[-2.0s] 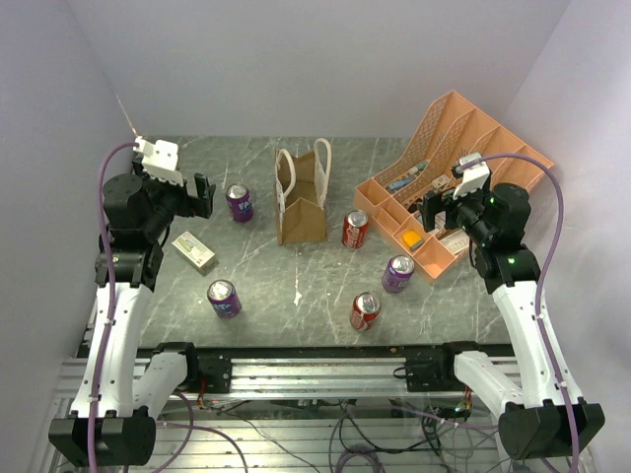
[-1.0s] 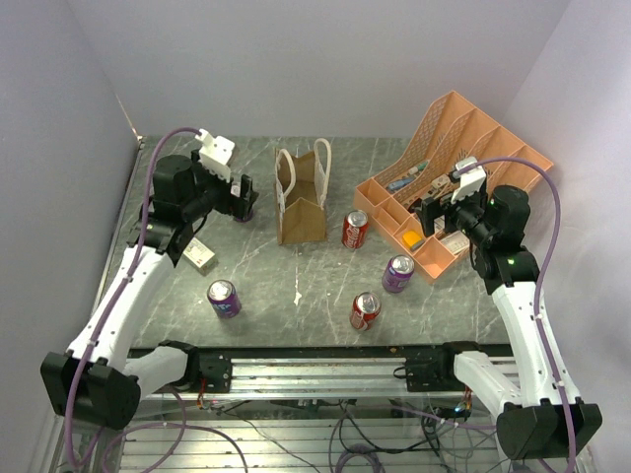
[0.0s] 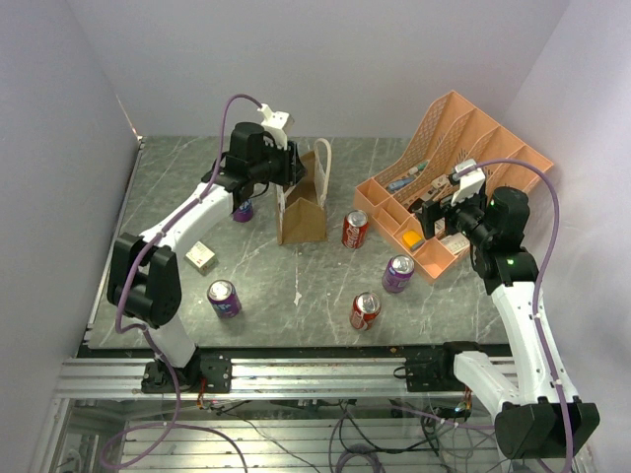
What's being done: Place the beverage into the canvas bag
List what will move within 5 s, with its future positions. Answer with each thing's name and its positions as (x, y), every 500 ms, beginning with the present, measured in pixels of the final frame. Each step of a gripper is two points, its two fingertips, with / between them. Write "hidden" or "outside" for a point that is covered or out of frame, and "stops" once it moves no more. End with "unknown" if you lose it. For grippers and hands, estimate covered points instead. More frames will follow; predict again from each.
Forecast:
brown canvas bag with white handles: (302, 197) (310, 210) (312, 234) (311, 239) stops
red cola can: (355, 230) (355, 230) (355, 230) (355, 230) (355, 230) (355, 230) (355, 230) (356, 228) (365, 206) (366, 185) (344, 168)
robot's left gripper: (299, 169)/(309, 173) (312, 186)/(313, 186) (309, 226)/(310, 226) (296, 233)/(306, 241) (277, 224)/(296, 248) (266, 219)/(286, 245) (263, 220)/(284, 246) (262, 222)/(283, 248) (269, 219)/(289, 239) (284, 211)/(303, 226) (293, 205)/(306, 212)
robot's right gripper: (417, 211)/(452, 194) (413, 215)/(446, 197) (397, 229)/(422, 205) (371, 241)/(390, 213) (356, 233)/(374, 208) (346, 236)/(363, 214) (346, 232)/(361, 213) (347, 231)/(360, 215) (354, 222)/(367, 205) (367, 181)/(384, 160) (336, 176)/(349, 150)

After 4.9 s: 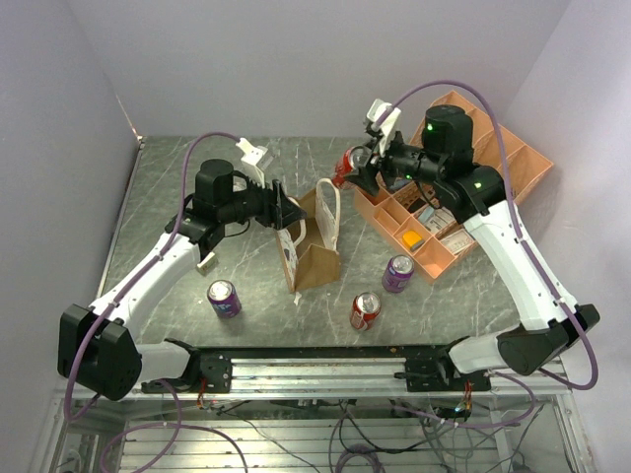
red cola can: (350, 166) (319, 179) (313, 183) (318, 193) (316, 194) (299, 206) (297, 210) (295, 220) (292, 223) stops
robot's left gripper: (292, 206)/(307, 214) (293, 209)/(307, 216) (302, 213)/(304, 213) (285, 228)/(286, 228) (273, 237)/(273, 237) (269, 245)/(269, 245) (267, 249)/(267, 249) (265, 250)/(265, 250) (267, 254)/(267, 254) stops
robot's right gripper: (345, 174)/(359, 149) (310, 189)/(321, 163) (309, 188)/(320, 164) (312, 206)/(323, 183) (311, 198)/(323, 176) (292, 208)/(303, 186) (289, 210)/(301, 190) (288, 222)/(300, 203) (285, 220)/(298, 203) (284, 225)/(299, 210) (282, 226)/(296, 211)

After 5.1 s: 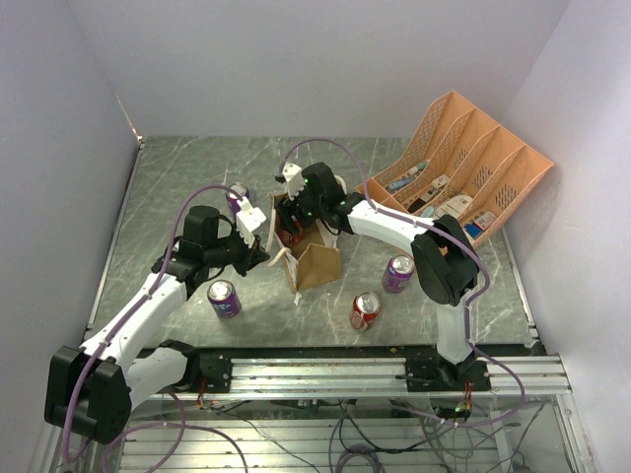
purple soda can: (397, 274) (397, 274) (397, 274) (397, 274) (397, 274) (397, 274) (397, 274) (397, 274) (397, 274) (390, 251) (335, 212)
robot's right gripper: (282, 226)/(296, 211) (281, 228)/(296, 210) (279, 223)/(295, 203) (283, 200)/(300, 177) (337, 212)/(353, 182) (392, 244)/(413, 220) (395, 267)/(414, 243) (393, 277)/(408, 255) (393, 278)/(405, 260) (395, 258)/(407, 239) (362, 226)/(371, 199)

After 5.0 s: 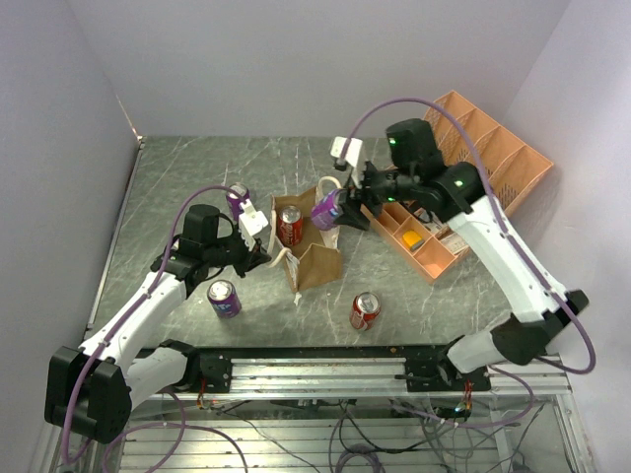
purple soda can: (330, 209) (308, 211) (305, 224) (300, 239) (298, 243) stops
robot's right gripper: (335, 219)/(342, 192) (306, 217)/(315, 194) (307, 234)/(315, 213) (298, 246)/(307, 228) (292, 249)/(301, 232) (290, 249)/(299, 232) (287, 254)/(299, 233) (287, 245)/(300, 221) (292, 225)/(305, 195) (331, 260)/(337, 223) (363, 301)/(363, 261)

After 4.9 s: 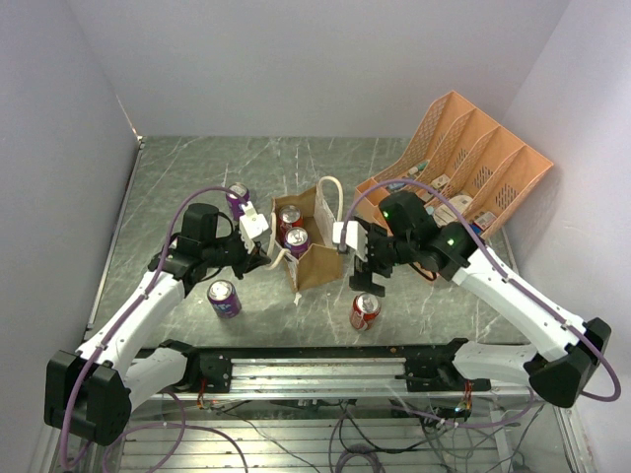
red cola can: (365, 310) (365, 310) (365, 310) (363, 307) (357, 298) (339, 269) (326, 246) (323, 229) (314, 213) (314, 215) (314, 221)
robot's right gripper: (352, 288)/(353, 247) (368, 316)/(365, 277) (369, 325)/(365, 290) (364, 323)/(361, 297) (364, 319)/(361, 294) (345, 287)/(342, 260) (331, 261)/(330, 231) (323, 242)/(327, 214) (308, 216)/(316, 191) (310, 223)/(319, 200) (310, 225)/(318, 203)

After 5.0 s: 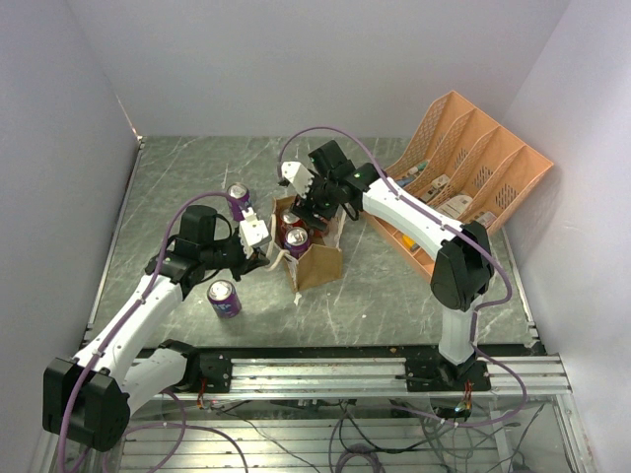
robot's left gripper: (269, 260)/(269, 261) (269, 260)/(269, 261) (269, 261)/(269, 261) (268, 262)/(268, 263) (268, 263)/(268, 263) (269, 263)/(269, 263) (269, 263)/(269, 263) (269, 256)/(270, 261) (262, 242)/(271, 272) (227, 219)/(250, 246) (210, 195)/(240, 213)
robot's right gripper: (310, 225)/(318, 204) (308, 227)/(317, 207) (308, 231)/(318, 212) (308, 235)/(318, 216) (308, 237)/(320, 213) (300, 236)/(310, 209) (299, 221)/(310, 192) (310, 230)/(318, 197) (319, 238)/(324, 205) (339, 221)/(348, 187) (351, 211)/(363, 177)

